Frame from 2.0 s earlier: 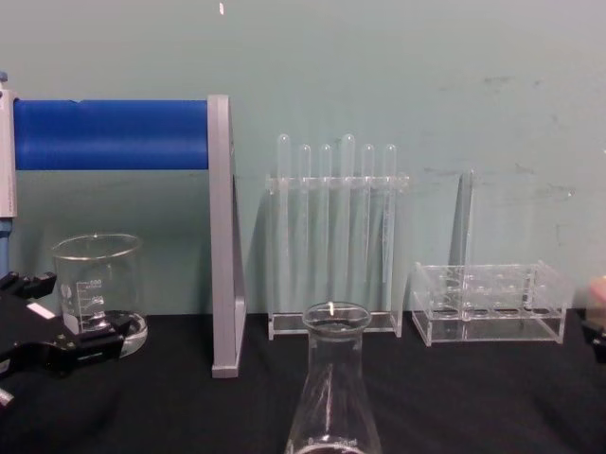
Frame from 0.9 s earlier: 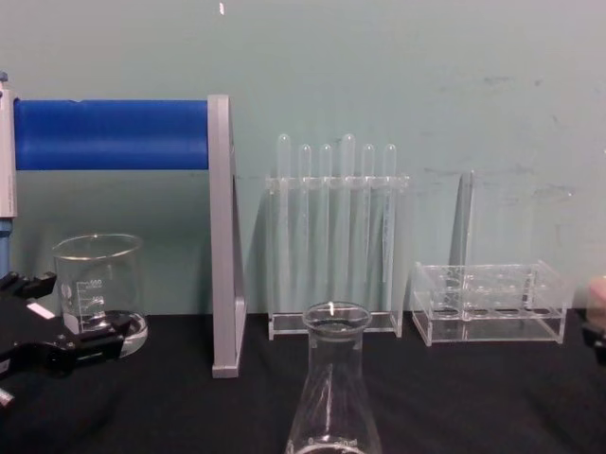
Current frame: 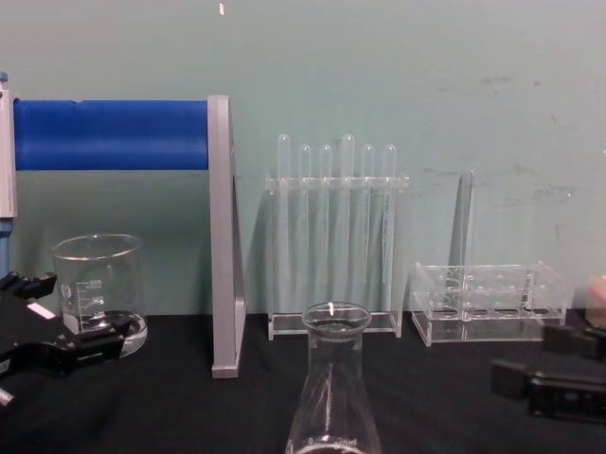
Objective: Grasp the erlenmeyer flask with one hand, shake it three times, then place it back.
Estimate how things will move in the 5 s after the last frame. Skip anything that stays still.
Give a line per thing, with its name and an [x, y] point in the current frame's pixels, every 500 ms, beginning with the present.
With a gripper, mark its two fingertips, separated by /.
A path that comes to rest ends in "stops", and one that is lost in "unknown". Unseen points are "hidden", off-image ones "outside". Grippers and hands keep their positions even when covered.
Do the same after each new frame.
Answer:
glass erlenmeyer flask: [333, 418] [333, 418] [333, 418] [333, 418] [333, 418] [333, 418] [334, 417] [335, 416] [338, 400] [341, 352] [339, 293]
robot's right gripper: [497, 369]/[546, 331] [422, 389]/[470, 344] [346, 397]/[396, 343] [305, 390]/[358, 338] [291, 372]/[346, 325] [290, 368]/[346, 321] [296, 360]/[337, 326] [305, 353]/[330, 332] [312, 348]/[337, 328] [315, 261]/[341, 246] [314, 196]/[342, 183]

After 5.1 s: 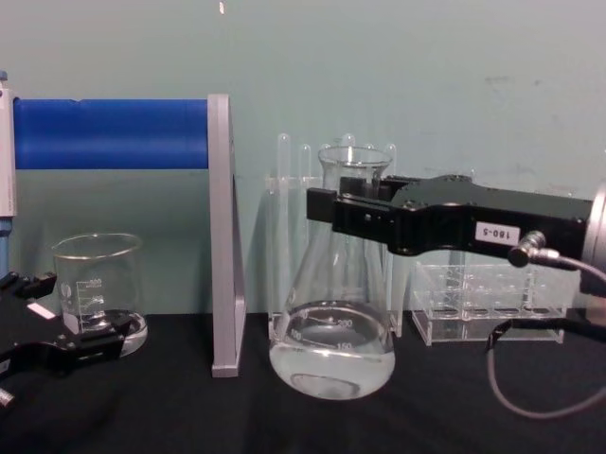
glass erlenmeyer flask: [338, 281] [337, 289] [282, 331] [248, 401] [310, 352] [372, 304] [376, 289] [292, 325] [221, 401] [214, 414] [284, 335]
robot's right gripper: [314, 196]/[342, 184] [312, 206]/[341, 193] [252, 237]/[278, 218] [205, 296]/[227, 263] [258, 241]/[285, 223] [361, 210]/[394, 201] [382, 206]/[415, 200] [262, 240]/[294, 224] [175, 312]/[204, 277] [155, 347]/[183, 304] [248, 247]/[280, 230]

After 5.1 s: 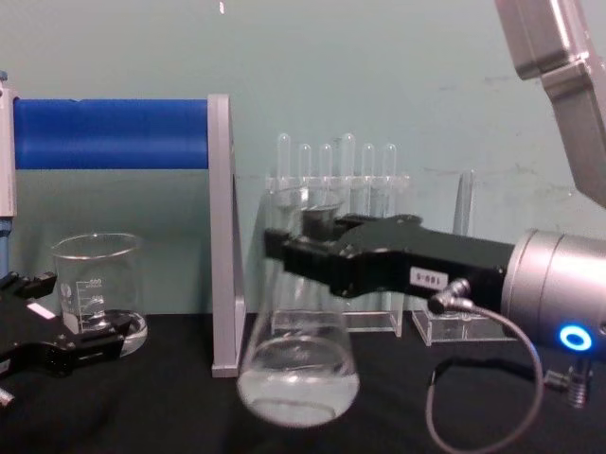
glass erlenmeyer flask: [301, 315] [392, 276] [375, 286] [287, 319] [224, 398] [204, 424] [267, 369] [347, 308] [402, 293] [382, 297] [306, 319]
robot's right gripper: [273, 235]/[305, 221] [375, 206]/[409, 200] [385, 202]/[419, 198] [269, 231]/[302, 217] [172, 314]/[204, 283] [149, 350]/[180, 310] [208, 284]/[239, 261] [332, 230]/[365, 222] [393, 225]/[427, 220] [369, 222]/[402, 217] [281, 238]/[313, 224]

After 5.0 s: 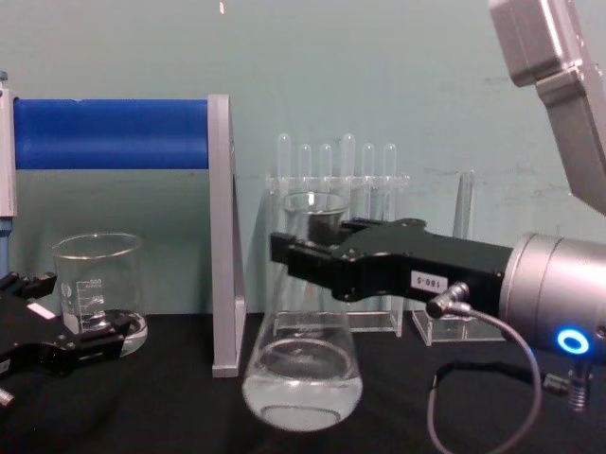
glass erlenmeyer flask: [306, 319] [276, 333] [282, 354] [287, 373] [289, 389] [292, 406] [292, 412] stops
robot's right gripper: [281, 238]/[313, 224] [243, 251]/[274, 232] [250, 267]/[281, 248] [259, 299]/[289, 282] [261, 324]/[292, 306] [261, 339]/[291, 321] [260, 348]/[291, 329] [260, 352]/[291, 333] [250, 361]/[300, 330] [242, 367]/[309, 324] [295, 383]/[353, 332]

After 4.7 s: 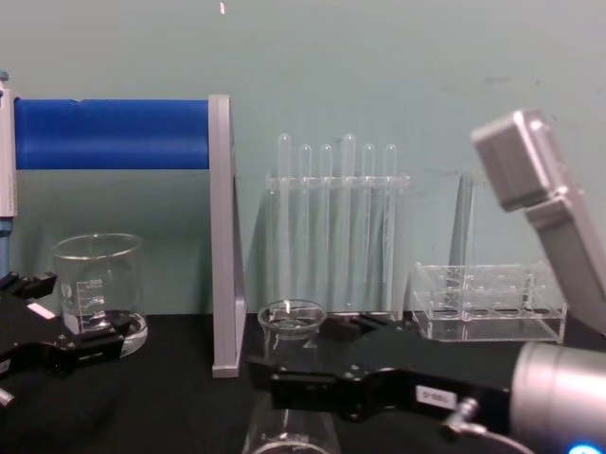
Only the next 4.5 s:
robot's right gripper: [253, 364]/[318, 320] [334, 393]/[387, 338] [432, 319]/[499, 292] [459, 329]/[535, 316] stops

